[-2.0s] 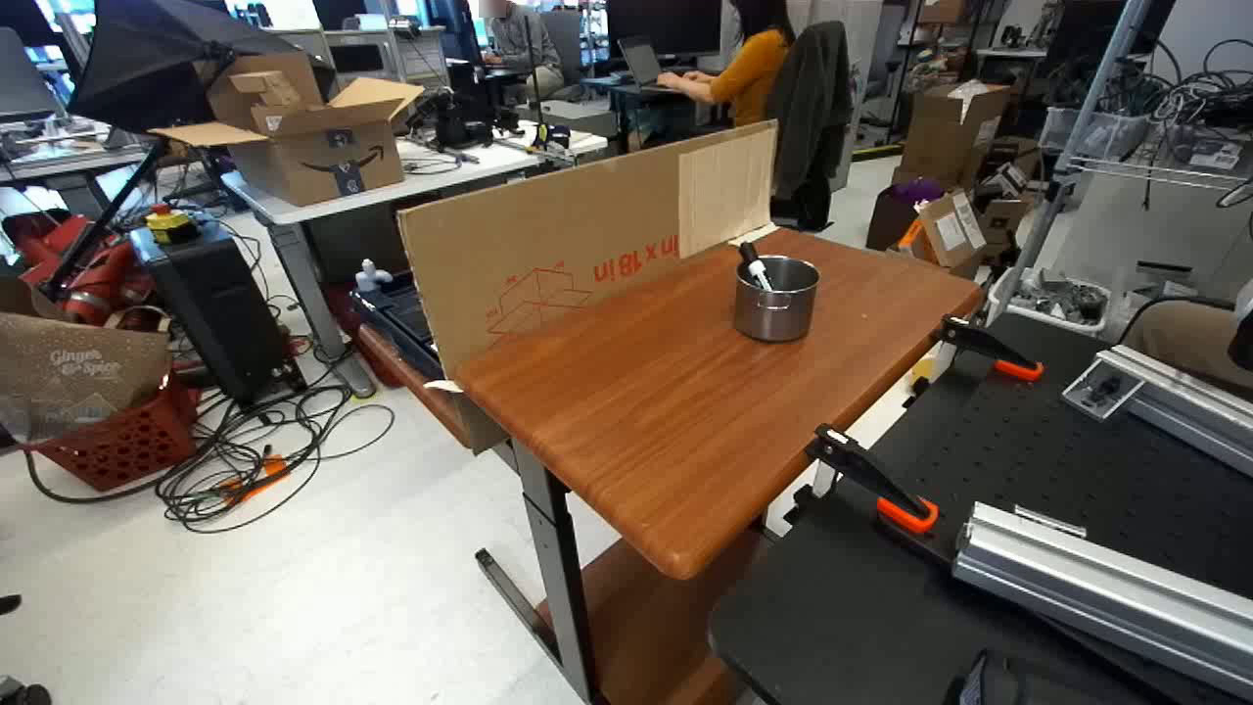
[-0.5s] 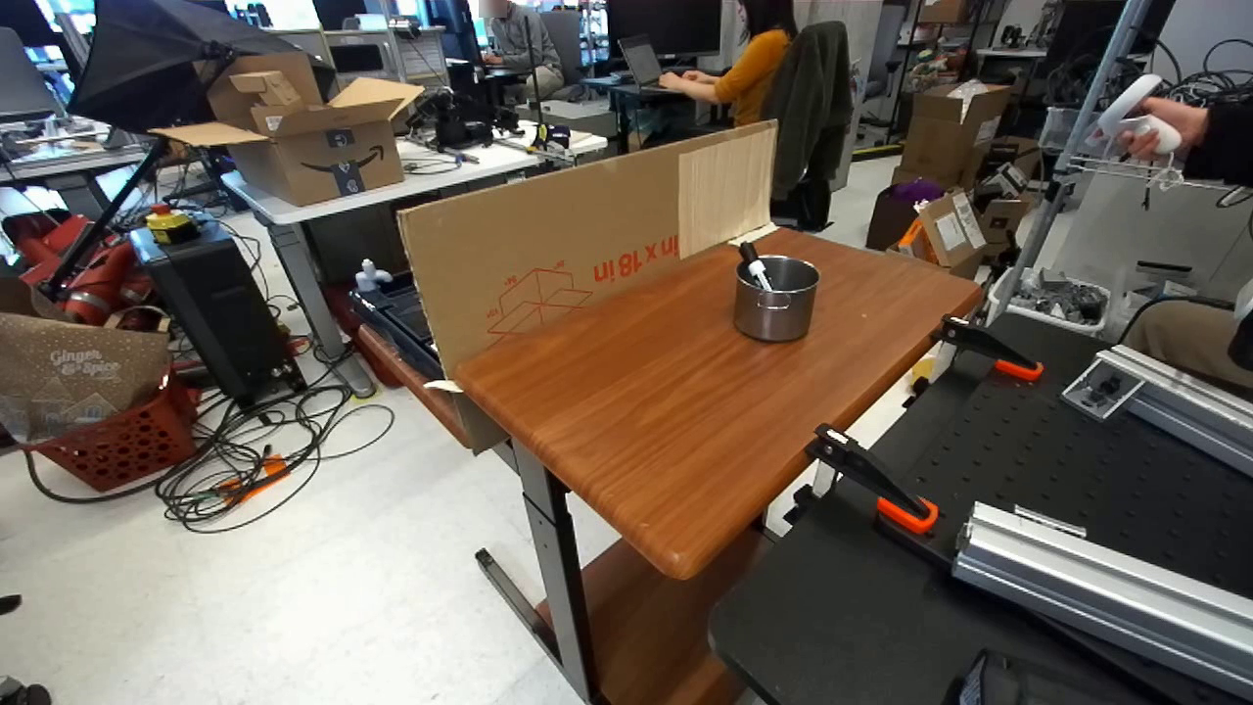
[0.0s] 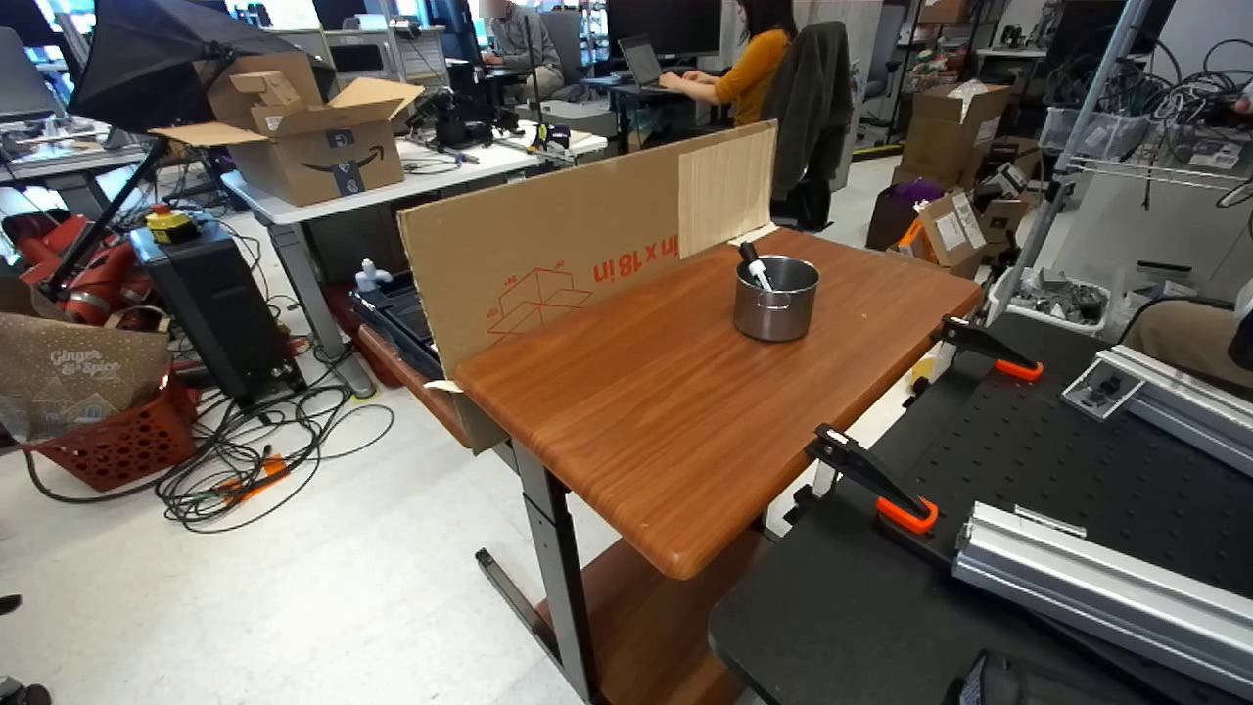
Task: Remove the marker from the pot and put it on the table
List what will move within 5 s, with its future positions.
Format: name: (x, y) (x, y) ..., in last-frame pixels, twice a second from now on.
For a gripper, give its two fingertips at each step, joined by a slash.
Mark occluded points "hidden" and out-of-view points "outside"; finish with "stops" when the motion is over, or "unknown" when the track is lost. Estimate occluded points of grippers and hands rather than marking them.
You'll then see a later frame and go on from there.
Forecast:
gripper: outside outside outside outside (843, 80)/(763, 74) (794, 155)/(717, 156) (796, 203)/(724, 213) (794, 219)/(726, 237) (775, 236)/(711, 256) (752, 251)/(719, 261) (733, 254)/(733, 254)

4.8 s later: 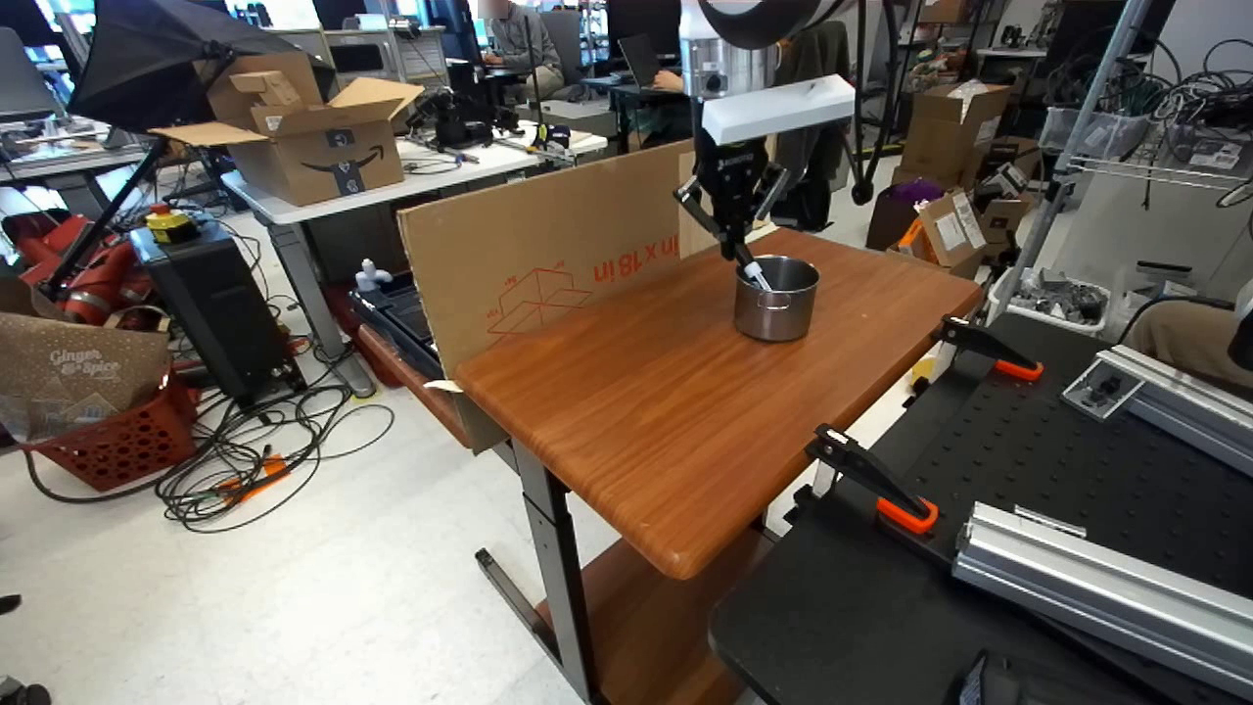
black and white Expo marker: (762, 282) (762, 282) (763, 282) (764, 282) (764, 282) (764, 282) (765, 271) (763, 229) (739, 204) (687, 245) (641, 288)
gripper: (739, 255)/(729, 258) (734, 253)/(731, 254) (752, 245)/(713, 257) (762, 238)/(701, 261) (760, 248)/(711, 271) (747, 257)/(730, 265) (742, 255)/(731, 261) (742, 194)/(731, 200) (719, 146)/(705, 150) (665, 177)/(648, 176) (642, 251)/(624, 249)

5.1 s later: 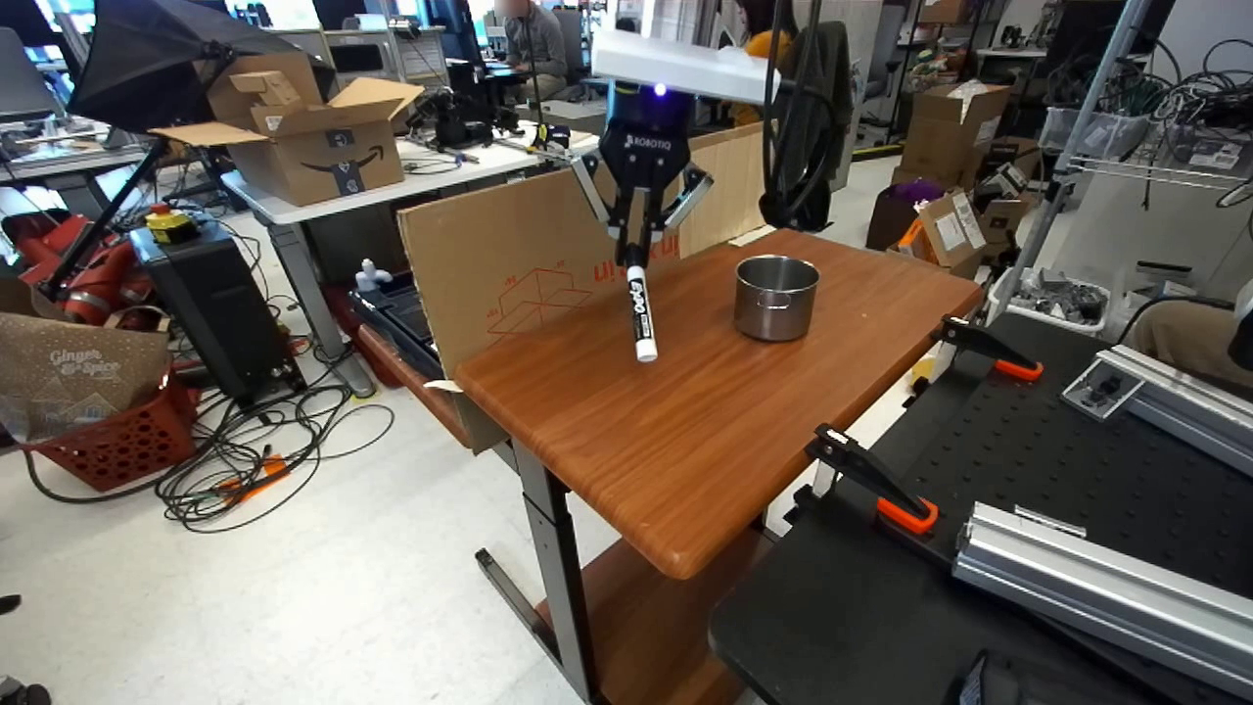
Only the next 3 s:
black and white Expo marker: (640, 304) (636, 334) (639, 357) (644, 365) stops
gripper: (642, 266)/(624, 265) (640, 310)/(623, 310) (646, 327)/(630, 328) (652, 337)/(629, 339) (670, 321)/(605, 327) (673, 307)/(598, 317) (678, 284)/(599, 297)

